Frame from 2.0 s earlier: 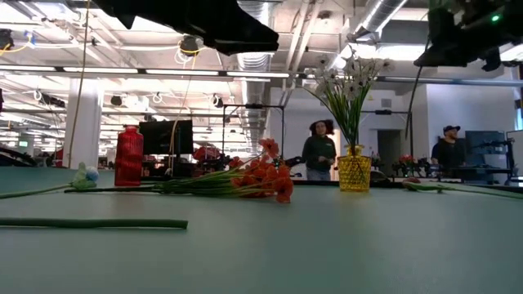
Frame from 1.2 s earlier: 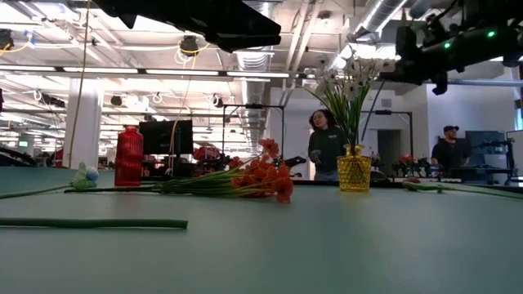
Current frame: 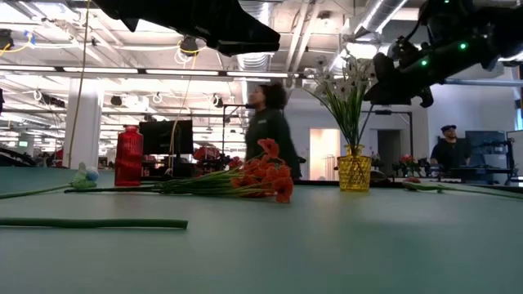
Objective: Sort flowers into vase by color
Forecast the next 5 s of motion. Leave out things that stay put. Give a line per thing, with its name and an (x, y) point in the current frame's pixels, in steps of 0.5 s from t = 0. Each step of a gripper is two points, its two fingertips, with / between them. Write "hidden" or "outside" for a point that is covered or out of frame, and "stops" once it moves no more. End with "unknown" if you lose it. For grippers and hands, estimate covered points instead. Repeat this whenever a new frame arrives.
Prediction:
blue tulip: (377, 99) (380, 102) (384, 104) stops
blue tulip: (64, 184) (64, 184) (64, 184) (64, 184) (63, 184) (62, 184) (95, 170) (150, 133) (161, 95) (173, 57) (183, 29)
robot's left gripper: (278, 45)/(278, 39) (276, 51)/(275, 46) (229, 76)/(224, 72) (104, 134)/(114, 134) (54, 178)/(79, 179) (51, 194)/(74, 195) (68, 190)/(68, 191) (154, 125)/(154, 125) outside outside outside
robot's right gripper: (362, 100)/(370, 104) (374, 102)/(390, 107) (392, 94)/(402, 105) (407, 75)/(410, 97) (419, 56)/(412, 79) (443, 66)/(431, 89) (469, 45)/(443, 85) (401, 17)/(386, 58) (258, 0)/(265, 36) outside outside

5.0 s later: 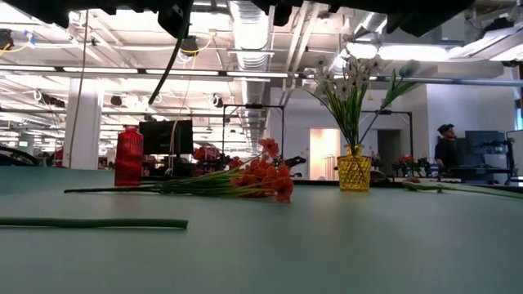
blue tulip: (183, 29) (190, 29) (206, 29) (211, 29) (215, 29) (257, 36) (323, 47) (378, 56) (385, 62) (381, 71) (367, 78)
robot's left gripper: outside outside outside outside outside (220, 20)/(221, 13) (213, 42)/(215, 35) (216, 44)/(217, 35) (217, 49)/(218, 41) stops
robot's right gripper: outside outside outside outside outside outside (363, 31)/(364, 32) (373, 55)/(374, 56) (378, 58)/(379, 59) (376, 68)/(377, 68) (357, 77)/(358, 77)

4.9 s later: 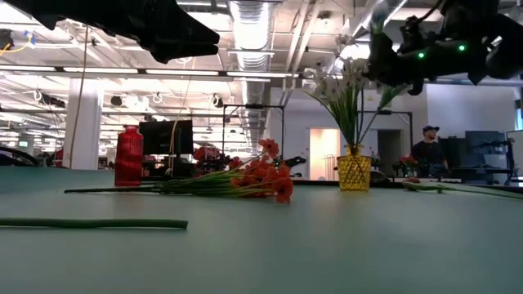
blue tulip: (368, 77) (365, 82) (364, 91) (364, 96) (364, 101) (365, 105) (370, 105) (374, 105) stops
robot's left gripper: (217, 49)/(218, 41) (218, 49)/(218, 41) (218, 48)/(218, 40) (218, 48)/(218, 38) (218, 49)/(218, 40) (218, 49)/(217, 40) (219, 46)/(218, 37) (219, 46)/(218, 37) (218, 52)/(225, 42) (248, 55)/(256, 37) (268, 51)/(273, 33)
robot's right gripper: (359, 75)/(359, 76) (357, 78)/(358, 78) (357, 92)/(358, 92) (357, 101)/(359, 101) (354, 101)/(356, 102) (353, 106)/(363, 111) (376, 103)/(387, 108) (423, 131)/(433, 135) (441, 149)/(450, 155) (455, 164)/(464, 169) (457, 169)/(471, 175)

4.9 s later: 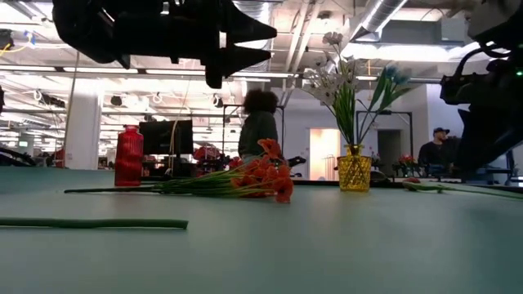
red tulip: (448, 189) (448, 189) (448, 189) (448, 189) (448, 189) (448, 189) (443, 182) (439, 155) (412, 102) (305, 15) (285, 31)
robot's left gripper: (270, 53)/(275, 34) (251, 48)/(251, 30) (224, 73)/(221, 61) (204, 55)/(197, 44) (206, 49)/(200, 38) (206, 50)/(200, 37) (207, 46)/(201, 31) (207, 41)/(200, 22) (204, 36)/(193, 13) (227, 14)/outside (260, 37)/(256, 14)
robot's right gripper: (456, 168)/(468, 173) (459, 186)/(478, 189) (461, 199)/(482, 198) (451, 206)/(475, 205) (454, 180)/(477, 174) (470, 205)/(490, 199) (473, 189)/(474, 189) (483, 169)/(483, 169) (421, 95)/(421, 95) outside (248, 33)/(248, 33)

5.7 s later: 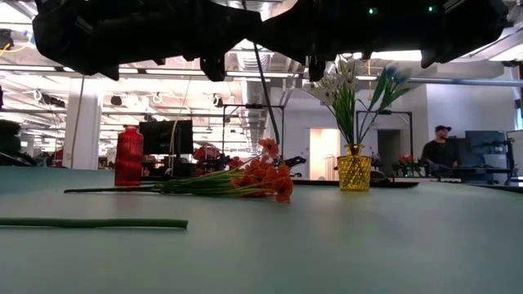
red tulip: (257, 54) (218, 49) (178, 43) (145, 40) (140, 47) (136, 65) (142, 85) (145, 91) (145, 91) (145, 91) hidden
robot's left gripper: (261, 23)/(260, 21) (257, 21)/(257, 21) (197, 34)/(197, 34) (147, 50)/(147, 50) (143, 62)/(143, 62) (139, 85)/(140, 85) (133, 99)/(142, 100) (114, 86)/(117, 75) (110, 72)/(99, 49) (70, 82)/(35, 58) (51, 83)/(3, 61)
robot's right gripper: (247, 33)/(248, 34) (243, 24)/(246, 37) (254, 15)/(258, 38) (254, 28)/(258, 50) (254, 31)/(258, 53) (254, 35)/(258, 55) (255, 31)/(258, 54) (257, 22)/(259, 47) (235, 47)/(239, 76) (18, 90)/(75, 114) outside/(1, 195)

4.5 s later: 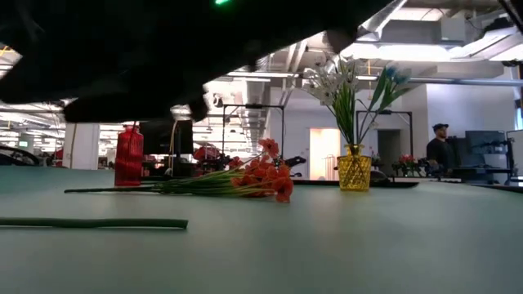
long green flower stem: (92, 223) (95, 221) (96, 220) hidden hidden hidden (251, 23) (243, 29) (239, 28) (234, 22) (196, 36)
robot's left gripper: (70, 82)/(35, 58) (51, 83)/(3, 61) (44, 81)/outside (84, 83)/(48, 71) (125, 50)/(99, 39) outside outside outside outside outside outside
robot's right gripper: (18, 90)/(75, 114) outside/(1, 195) outside (57, 124)/(57, 124) outside outside outside outside outside outside outside/(220, 11)

